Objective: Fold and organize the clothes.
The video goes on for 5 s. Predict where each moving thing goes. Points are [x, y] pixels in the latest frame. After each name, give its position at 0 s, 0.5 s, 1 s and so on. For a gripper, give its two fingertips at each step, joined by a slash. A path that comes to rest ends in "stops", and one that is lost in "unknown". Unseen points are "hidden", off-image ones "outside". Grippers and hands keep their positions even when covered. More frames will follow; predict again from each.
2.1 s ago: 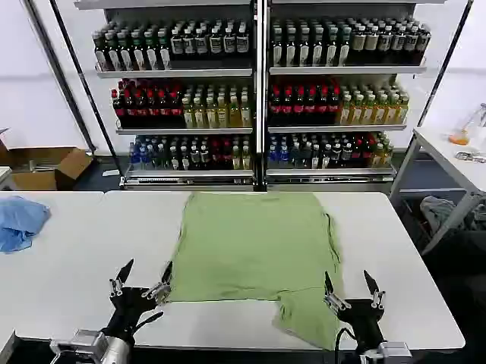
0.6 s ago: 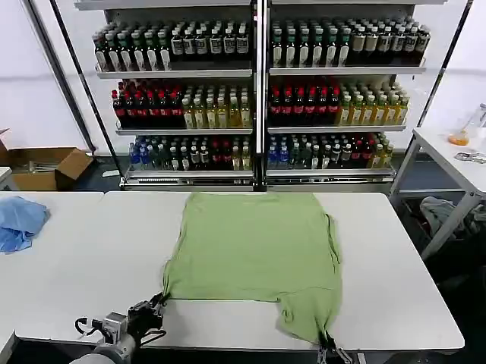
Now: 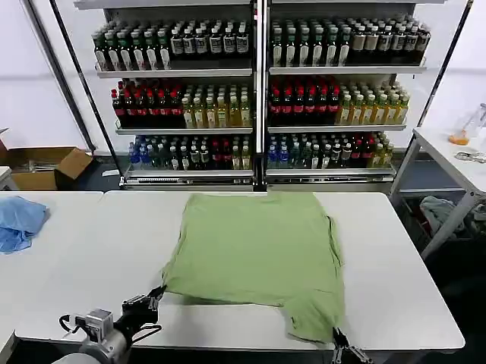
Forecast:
green shirt: [259, 255] [260, 250] [259, 242] [258, 237] [258, 237] [258, 237] [258, 237] [258, 237] [260, 244] [260, 262] [259, 269]
robot's left gripper: [163, 284]/[164, 284] [159, 267]/[160, 267] [164, 258]/[165, 258] [164, 252]/[182, 255] [160, 254]/[184, 259] [175, 263]/[176, 264] [178, 263]/[179, 263] [177, 260]/[178, 260] [178, 267]/[179, 267] [171, 288]/[171, 289] [151, 297]/[177, 303]
robot's right gripper: [336, 328]/[336, 328] [353, 298]/[353, 298] [346, 261]/[346, 261] [325, 248]/[351, 242] [324, 253]/[350, 246] [338, 277]/[339, 277] [332, 280]/[332, 280] [336, 276]/[336, 276] [344, 279]/[344, 279] [353, 305]/[353, 305] [344, 317]/[375, 311]

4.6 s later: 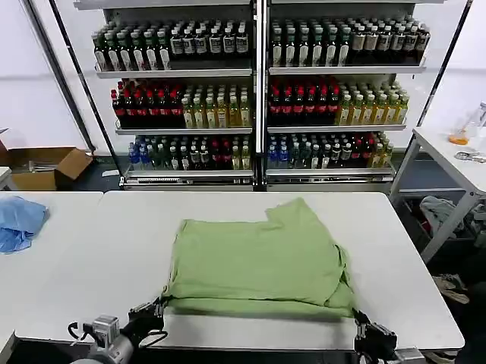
green shirt: [260, 266] [259, 270] [258, 274] [258, 275] [258, 275] [258, 274] [258, 273] [257, 271] [257, 270] [257, 276] [256, 284]
robot's left gripper: [169, 294]/[169, 295] [149, 294]/[176, 299] [149, 265]/[175, 268] [161, 229]/[184, 232] [169, 219]/[191, 223] [180, 225]/[181, 225] [185, 230]/[186, 230] [181, 221]/[182, 221] [176, 216]/[177, 216] [172, 228]/[172, 228] [165, 249]/[188, 254]
robot's right gripper: [355, 312]/[355, 312] [345, 310]/[377, 305] [334, 272]/[363, 268] [310, 234]/[334, 230] [296, 216]/[317, 212] [302, 213]/[302, 213] [301, 216]/[301, 216] [302, 214]/[302, 214] [309, 206]/[309, 206] [323, 222]/[323, 222] [319, 255]/[344, 252]

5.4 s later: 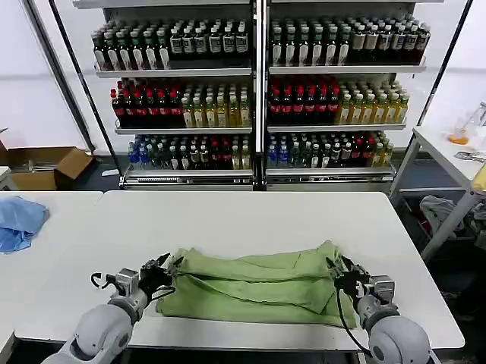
green shirt: [256, 288] [257, 288] [256, 288] [227, 286] [197, 279] [204, 277] [219, 280] stops
robot's left gripper: [164, 252]/[188, 258] [178, 264]/[181, 265] [184, 273]/[185, 273] [155, 268]/[156, 268] [108, 242]/[108, 242] [177, 241]/[178, 241] [222, 252]/[238, 251] [234, 251]/[258, 252] [184, 247]/[208, 246] [169, 268]/[193, 267] [188, 272]/[188, 271]
robot's right gripper: [322, 261]/[347, 258] [327, 268]/[353, 266] [330, 267]/[357, 264] [336, 262]/[363, 259] [338, 260]/[366, 257] [340, 259]/[368, 256] [339, 258]/[366, 255] [337, 259]/[365, 255] [336, 257]/[364, 253] [338, 258]/[366, 254] [340, 258]/[367, 255]

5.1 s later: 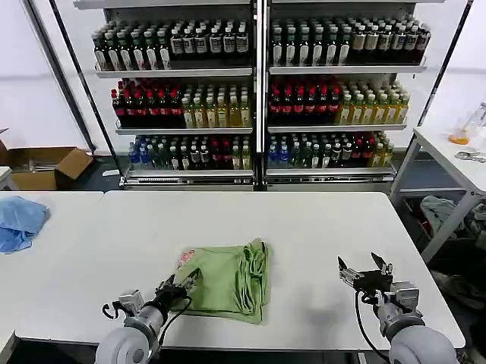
green shirt: [220, 281] [222, 281] [166, 265] [123, 250] [162, 254] [210, 257] [224, 259] [225, 260] [224, 258] [228, 256] [235, 253]
robot's left gripper: [189, 271]/[189, 271] [192, 267]/[193, 266] [152, 249]/[152, 248] [89, 206]/[90, 206] [194, 252]/[195, 253] [247, 246]/[271, 257] [248, 229]/[274, 237] [184, 224]/[211, 225] [157, 230]/[184, 229] [150, 230]/[178, 228] [152, 232]/[180, 231]
robot's right gripper: [341, 258]/[369, 255] [344, 258]/[372, 255] [344, 255]/[373, 251] [342, 253]/[370, 250] [346, 251]/[375, 248] [340, 249]/[369, 246] [318, 245]/[345, 242] [274, 249]/[297, 249] [265, 247]/[265, 247] [255, 237]/[276, 240] [277, 229]/[300, 226]

